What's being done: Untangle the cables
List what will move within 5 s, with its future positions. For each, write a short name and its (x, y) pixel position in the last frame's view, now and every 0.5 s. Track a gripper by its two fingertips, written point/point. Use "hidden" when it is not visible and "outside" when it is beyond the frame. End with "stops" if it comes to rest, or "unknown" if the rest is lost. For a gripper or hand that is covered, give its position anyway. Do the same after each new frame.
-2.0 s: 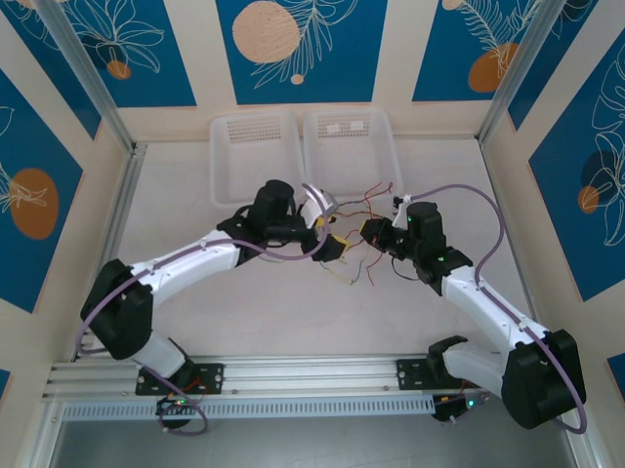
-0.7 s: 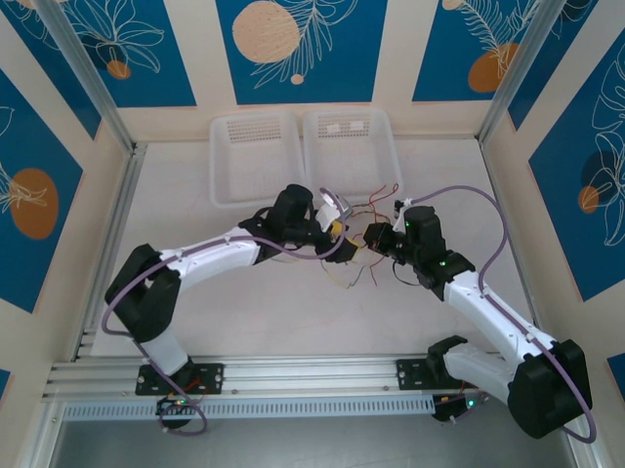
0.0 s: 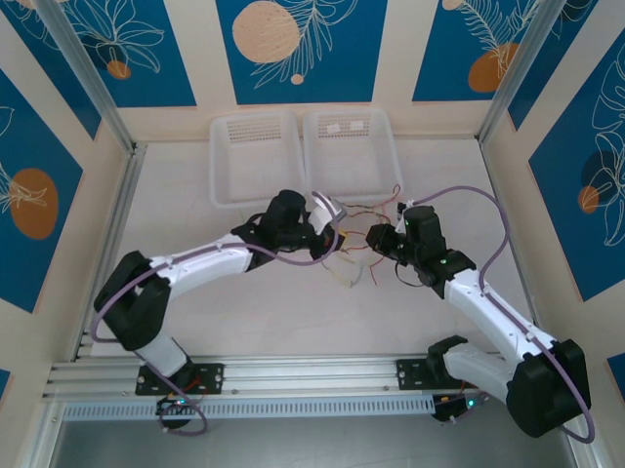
red cable: (363, 218) (339, 212) (340, 206) (342, 200) (342, 191) (338, 198) (341, 202) (361, 210) (314, 230) (312, 237) (312, 238)
red cable: (372, 226) (353, 217) (355, 214) (357, 211) (373, 201) (378, 210) (375, 212) (391, 219) (357, 229) (357, 223) (358, 224)
red cable: (377, 240) (374, 235) (373, 234) (371, 233) (375, 223) (376, 225) (374, 231) (383, 239) (369, 239) (361, 236) (361, 236)
long twisted yellow and green cables: (317, 246) (308, 255) (312, 250) (317, 245) (328, 244) (333, 243) (335, 243) (342, 253) (315, 270) (318, 259) (319, 260)
short yellow-green cable: (357, 247) (351, 238) (353, 236) (356, 234) (361, 226) (359, 224) (358, 227) (367, 234) (352, 240) (350, 229) (350, 230)
robot's left gripper: (346, 237)/(346, 237) (324, 218)/(325, 218) (325, 215)/(325, 215) (328, 209)/(328, 209) (327, 204)/(328, 204) (303, 204)/(303, 204) (282, 206)/(282, 206) (237, 163)/(237, 163) (272, 187)/(286, 196) (319, 225)/(327, 253) (324, 244)/(332, 269)
robot's right gripper: (370, 233)/(374, 235) (380, 235)/(380, 235) (351, 235)/(359, 233) (309, 248)/(322, 241) (321, 221)/(321, 221) (330, 226)/(330, 226) (332, 221)/(332, 221) (364, 249)/(364, 249) (325, 248)/(325, 248) (324, 232)/(324, 232) (324, 232)/(324, 232)

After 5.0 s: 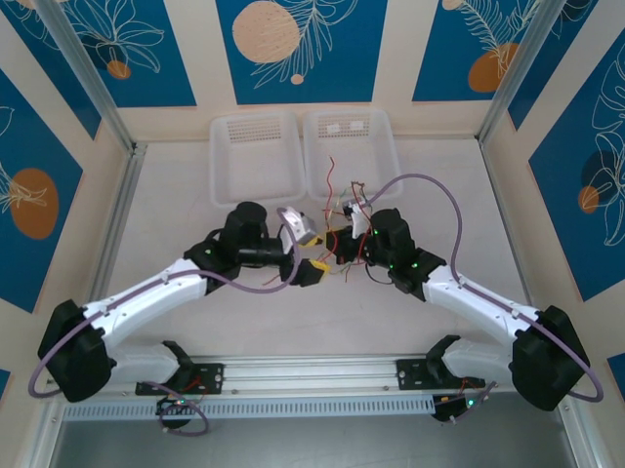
red cable: (312, 238) (302, 244) (296, 248) (304, 229) (297, 238) (293, 242) (295, 244) (296, 241) (293, 244) (295, 243) (300, 235)
red cable: (358, 224) (355, 232) (346, 234) (339, 232) (342, 232) (341, 232) (341, 236) (345, 258) (331, 270) (330, 263) (321, 270)
long twisted yellow and green cables: (319, 260) (315, 270) (313, 273) (314, 264) (313, 267) (308, 256) (313, 257) (314, 259) (307, 257) (301, 251) (292, 222)
short yellow-green cable: (350, 230) (348, 239) (346, 243) (350, 239) (349, 241) (357, 249) (369, 251) (352, 240) (352, 247) stops
robot's left gripper: (321, 241)/(329, 266) (301, 194)/(312, 219) (321, 203)/(331, 230) (323, 209)/(327, 217) (325, 210)/(325, 210) (319, 214)/(319, 214) (320, 221)/(320, 221) (320, 224)/(320, 224) (318, 226)/(318, 226) (317, 220)/(317, 220) (282, 202)/(282, 202)
robot's right gripper: (325, 234)/(325, 234) (322, 246)/(322, 246) (317, 250)/(317, 250) (318, 248)/(318, 248) (318, 249)/(318, 249) (345, 243)/(366, 233) (354, 212)/(373, 198) (320, 203)/(328, 189) (316, 244)/(320, 225) (320, 246)/(320, 245) (316, 247)/(316, 247)

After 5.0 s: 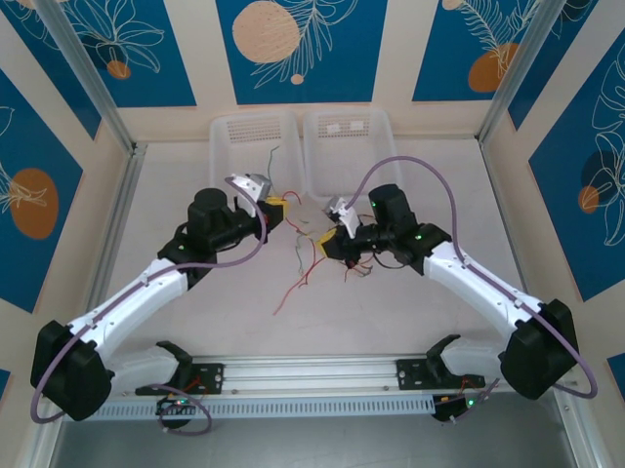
red cable: (301, 235) (282, 231) (272, 224) (281, 235) (292, 253) (293, 241) (302, 226) (304, 227) (294, 229) (295, 225) (293, 223)
red cable: (321, 270) (312, 272) (311, 266) (322, 270) (329, 281) (329, 281) (331, 281) (332, 283) (331, 286) (330, 280) (330, 276)
red cable: (363, 246) (353, 243) (351, 241) (361, 239) (373, 239) (369, 243) (365, 248) (366, 249) (363, 252) stops
long twisted yellow and green cables: (293, 222) (270, 215) (255, 217) (277, 226) (289, 235) (286, 233) (291, 230) (296, 230) (292, 233) (298, 231) (299, 229)
robot's left gripper: (285, 202)/(285, 202) (258, 206)/(258, 206) (236, 205)/(236, 205) (192, 154)/(192, 154) (255, 184)/(263, 188) (284, 238)/(302, 256) (293, 241)/(293, 242) (273, 215)/(288, 229) (280, 213)/(296, 233) (280, 220)/(290, 232) (274, 212)/(294, 235)
robot's right gripper: (318, 245)/(318, 245) (297, 263)/(297, 263) (294, 253)/(294, 253) (320, 270)/(320, 270) (317, 271)/(317, 271) (319, 261)/(319, 261) (328, 256)/(328, 256) (329, 260)/(329, 260) (328, 254)/(328, 254) (331, 246)/(331, 246) (334, 244)/(334, 244)

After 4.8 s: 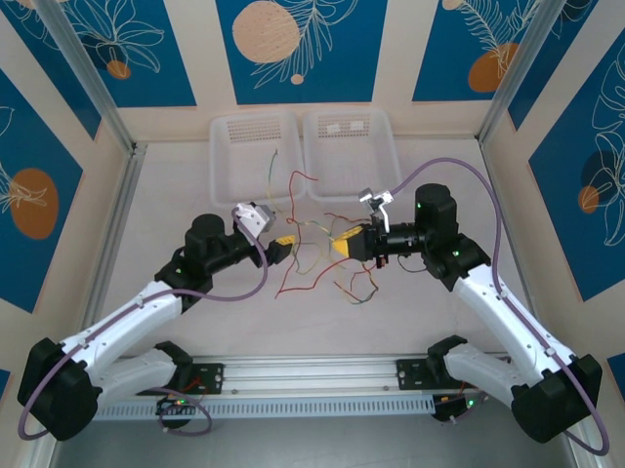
red cable: (296, 223) (289, 223) (284, 224) (285, 224) (265, 222) (238, 205) (240, 167) (258, 162) (258, 165) (259, 172) (248, 175)
red cable: (329, 276) (331, 277) (337, 267) (341, 259) (368, 249) (396, 240) (397, 240) (394, 232) (388, 227) (382, 221) (368, 217)
red cable: (361, 253) (361, 253) (362, 256) (362, 260) (376, 250) (389, 239) (389, 238) (389, 239) (397, 250) (404, 259) (406, 261)
long twisted yellow and green cables: (301, 230) (297, 227) (293, 221) (290, 217) (326, 221) (365, 223) (371, 217) (378, 212) (385, 209) (383, 203) (363, 200)
short yellow-green cable: (346, 254) (345, 254) (344, 252) (344, 251) (354, 242) (363, 234) (363, 234) (364, 234) (379, 250) (383, 256) (385, 260)
white plastic basket with stickers: (352, 155) (352, 155) (352, 155) (352, 155) (352, 155) (352, 155) (352, 155) (357, 160) (371, 176) (372, 181) (369, 185)
robot's left gripper: (275, 214)/(293, 236) (280, 213)/(299, 233) (286, 218)/(286, 218) (279, 224)/(279, 224) (263, 214)/(263, 214) (223, 209)/(223, 209) (231, 163)/(231, 163) (252, 154)/(252, 154) (239, 160)/(260, 164) (242, 135)/(269, 143) (269, 201)/(291, 212)
robot's right gripper: (334, 244)/(334, 244) (333, 246)/(333, 246) (339, 238)/(339, 238) (348, 227)/(348, 227) (379, 218)/(379, 218) (416, 220)/(416, 220) (404, 217)/(404, 217) (399, 210)/(399, 210) (397, 202)/(397, 202) (392, 192)/(392, 192) (380, 190)/(380, 190)

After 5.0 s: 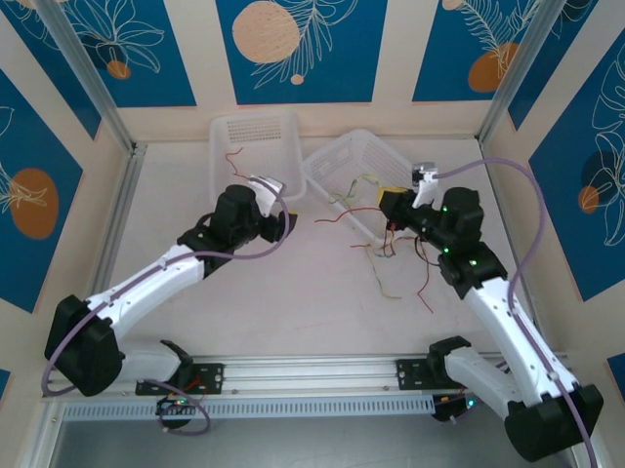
red cable: (368, 217) (385, 172) (352, 215) (337, 240) (347, 213) (341, 242) (329, 288) (329, 273) (329, 257) (325, 250) (336, 240)
long twisted yellow and green cables: (363, 200) (371, 161) (324, 195) (308, 214) (327, 188) (305, 223) (270, 275) (270, 253) (270, 230) (264, 229) (252, 229)
robot's left gripper: (269, 200)/(291, 212) (289, 210)/(308, 221) (273, 201)/(294, 220) (270, 220)/(283, 243) (292, 240)/(298, 256) (285, 227)/(287, 255) (307, 225)/(310, 260) (310, 252)/(311, 253) (305, 230)/(306, 231) (299, 223)/(300, 223) (279, 217)/(280, 218)
robot's right gripper: (381, 190)/(381, 190) (392, 147)/(392, 147) (361, 170)/(361, 170) (343, 213)/(343, 213) (367, 182)/(367, 182) (340, 220)/(340, 220) (313, 252)/(313, 252) (310, 247)/(310, 247) (323, 227)/(342, 204) (318, 234)/(338, 229) (332, 224)/(332, 224)

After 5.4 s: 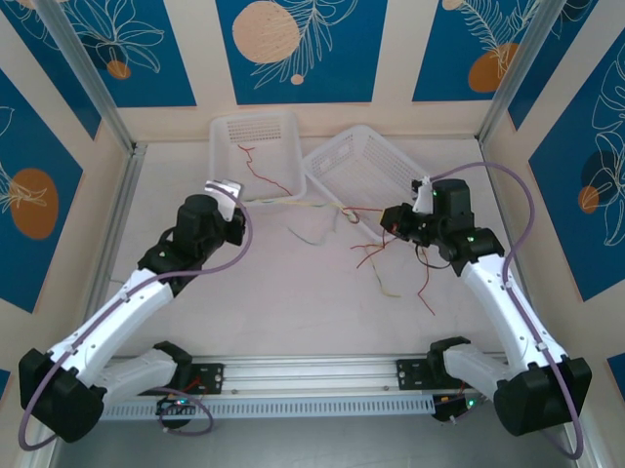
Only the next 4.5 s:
red cable: (374, 230) (399, 222) (427, 208) (396, 191) (339, 152) (291, 126) (267, 144) (276, 156) (305, 227) (296, 238)
long twisted yellow and green cables: (261, 220) (232, 226) (193, 230) (213, 218) (258, 221) (276, 237) (279, 237) (278, 232) (281, 226) (297, 198)
robot's left gripper: (237, 206)/(238, 206) (196, 208)/(197, 208) (145, 218)/(146, 217) (171, 193)/(172, 192) (219, 199)/(220, 199) (243, 210)/(244, 210) (241, 207)/(242, 207) (241, 204)/(242, 204) (237, 202)/(238, 203) (244, 174)/(244, 175)
robot's right gripper: (382, 217)/(382, 217) (398, 216)/(398, 216) (465, 202)/(465, 202) (418, 178)/(418, 178) (350, 137)/(350, 137) (289, 85)/(289, 85) (261, 138)/(274, 138) (274, 100)/(299, 98) (263, 136)/(263, 136) (310, 93)/(320, 94)

